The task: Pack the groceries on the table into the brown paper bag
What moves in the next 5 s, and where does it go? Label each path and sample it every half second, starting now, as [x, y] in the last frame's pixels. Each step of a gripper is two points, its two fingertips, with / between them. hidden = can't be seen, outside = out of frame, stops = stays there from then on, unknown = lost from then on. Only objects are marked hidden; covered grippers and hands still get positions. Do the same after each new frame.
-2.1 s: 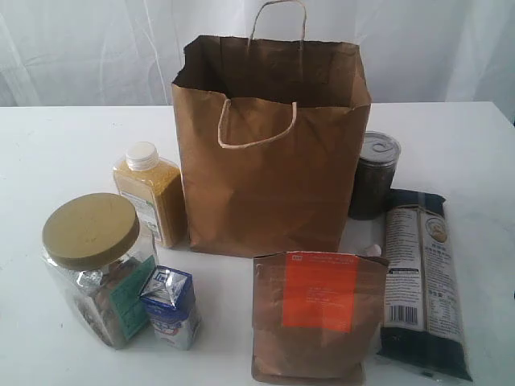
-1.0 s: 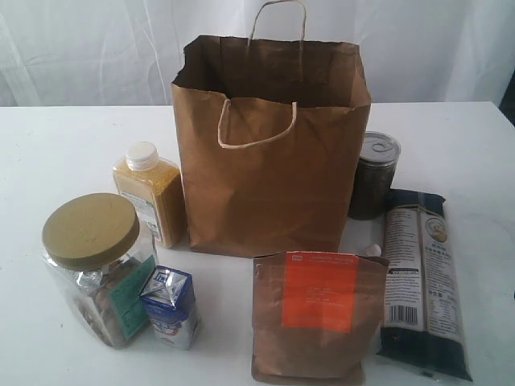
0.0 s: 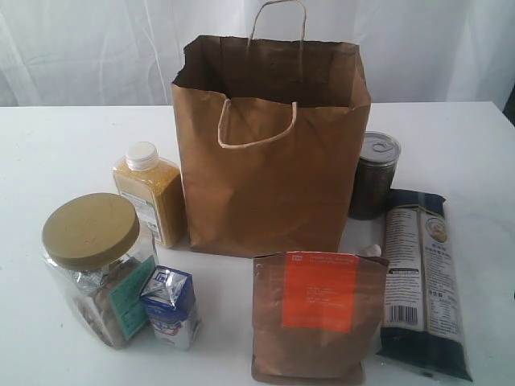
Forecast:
clear nut jar with gold lid: [101, 268] [101, 268] [101, 268] [101, 268] [101, 268] [101, 268] [101, 268] [101, 268] [103, 270] [94, 274] [81, 198]
robot's left gripper: outside outside/[5, 96] outside/[23, 142] [26, 157]/[95, 172] [58, 156]/[123, 185] [68, 164]/[132, 194] [72, 172]/[134, 202] [76, 173]/[138, 207] [85, 179]/[144, 219] [83, 185]/[141, 225] [53, 118]/[121, 159]

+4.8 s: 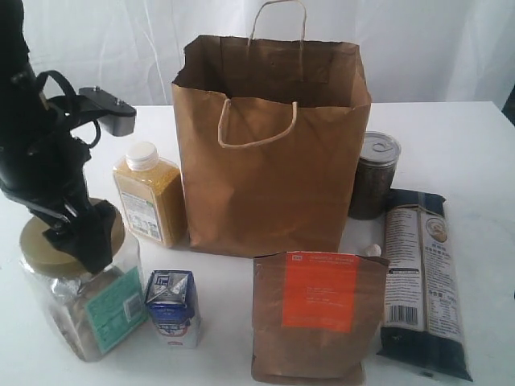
clear nut jar with gold lid: [85, 278] [75, 79] [143, 24] [203, 2] [256, 4] [265, 32] [273, 62] [273, 76] [272, 81] [267, 72] [263, 72]
robot's left gripper: [66, 183]/[127, 223] outside outside outside outside outside outside outside outside outside outside

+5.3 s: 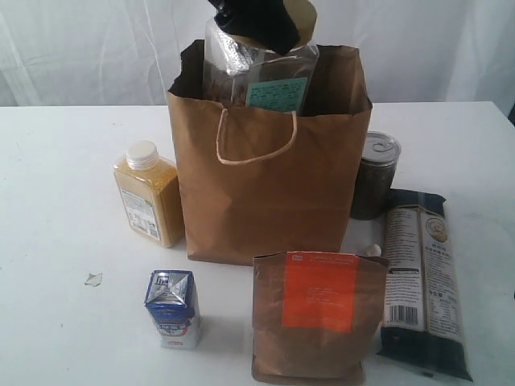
clear nut jar with gold lid: [260, 72] [231, 121] [241, 163] [241, 182] [235, 179] [231, 171] [229, 170] [228, 170] [228, 171] [229, 176] [234, 171]
brown paper bag with handles: [267, 152] [265, 179] [261, 179] [257, 177] [252, 183] [250, 186] stops
robot's left gripper: outside outside/[265, 44] [227, 48]/[275, 94] [224, 73]/[274, 114] [214, 71]/[264, 112] [208, 58]/[259, 100] [204, 61]/[257, 101] [202, 60]/[257, 96] [201, 60]/[258, 95] [204, 75]/[262, 101] [205, 53]/[259, 92]

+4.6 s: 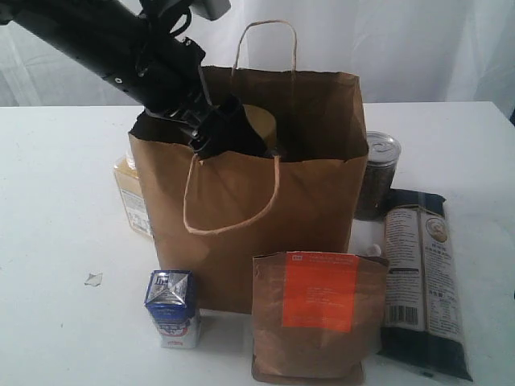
clear nut jar with gold lid: [229, 179] [236, 170] [237, 168] [238, 165] [237, 165] [235, 166] [233, 168] [232, 169] [231, 170] [231, 170] hidden
robot's left gripper: [204, 73]/[261, 102] [210, 59]/[261, 99] [209, 45]/[262, 86] [209, 52]/[262, 90] [211, 53]/[265, 90] [203, 45]/[256, 87] [205, 54]/[257, 95] stops
robot's right gripper: outside outside outside outside outside [279, 62]/[279, 62] [243, 83]/[244, 83] [217, 75]/[218, 75] [223, 114]/[223, 114] [220, 71]/[220, 71] [223, 105]/[223, 105]

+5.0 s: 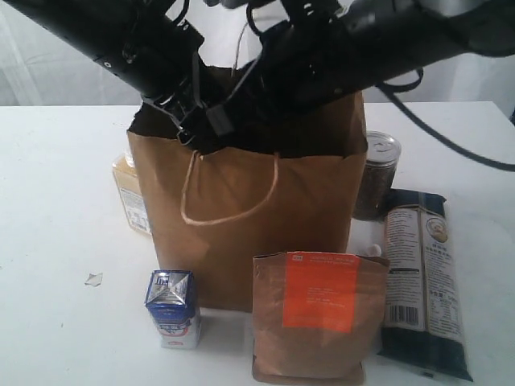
robot's left gripper: [207, 57]/[258, 98] [189, 4]/[248, 48] outside outside outside outside outside outside/[37, 40] outside/[30, 20] outside/[30, 15] outside/[35, 9]
robot's right gripper: [223, 105]/[223, 105] [235, 14]/[236, 14] outside outside outside [503, 267]/[503, 267] [503, 262]/[503, 262] [484, 300]/[485, 300] [487, 301]/[487, 301] [483, 313]/[483, 313] [489, 324]/[489, 324]

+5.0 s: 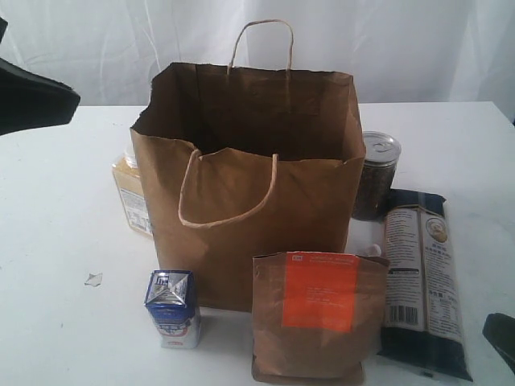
robot's left gripper: outside/[35, 9] outside/[52, 37] outside [6, 94]/[42, 102] [31, 85]/[42, 87] outside/[61, 133] [10, 99]/[61, 139] [41, 52]/[70, 111] [97, 63]/[115, 119] [107, 57]/[129, 118] [112, 68]/[134, 136]

